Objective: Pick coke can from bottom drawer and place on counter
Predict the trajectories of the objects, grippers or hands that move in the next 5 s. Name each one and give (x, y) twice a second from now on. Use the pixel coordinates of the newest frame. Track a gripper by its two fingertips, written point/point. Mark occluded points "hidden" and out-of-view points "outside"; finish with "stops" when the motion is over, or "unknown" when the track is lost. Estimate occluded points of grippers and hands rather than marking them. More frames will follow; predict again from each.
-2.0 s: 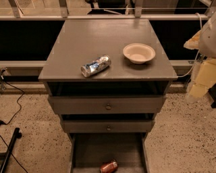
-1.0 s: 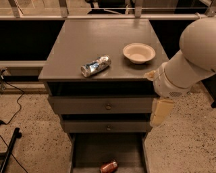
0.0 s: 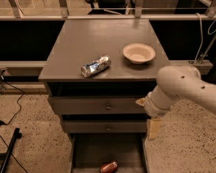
robot gripper with yellow fingers: (136, 102)/(150, 140) (138, 114)/(151, 151) (134, 114)/(146, 149) (126, 120)/(139, 153) (117, 134)/(132, 166) (115, 135)/(131, 167) (114, 137)/(130, 167) (116, 142)/(130, 171) (116, 146)/(127, 172) (115, 148)/(124, 172) (112, 149)/(121, 170)

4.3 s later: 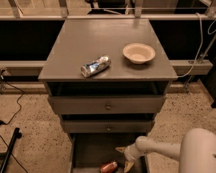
red coke can: (109, 167) (109, 167) (109, 167) (109, 167) (108, 167) (108, 167) (108, 165) (108, 163) (112, 158) (114, 154) (116, 149)
robot gripper with yellow fingers: (115, 148)/(125, 172) (113, 149)/(122, 171) (111, 149)/(120, 170) (109, 151)/(117, 169) (108, 154)/(116, 170) (106, 157)/(114, 171) (106, 157)/(113, 170) (107, 155)/(113, 168) (111, 149)/(117, 164) (114, 145)/(120, 161) (115, 139)/(122, 155)

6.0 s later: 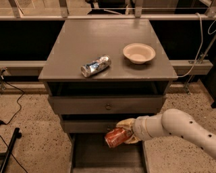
red coke can: (119, 137) (116, 117) (114, 92) (112, 63) (104, 36) (100, 27) (102, 27) (106, 32) (111, 37) (111, 39) (111, 42)
robot gripper with yellow fingers: (116, 125)/(125, 142) (112, 103)/(124, 121) (109, 76)/(125, 95) (106, 47)/(125, 68) (99, 21)/(115, 43) (98, 13)/(109, 35) (101, 15)/(110, 35) (106, 21)/(114, 40) (112, 27)/(117, 45) (110, 25)/(117, 47) (109, 24)/(117, 50)

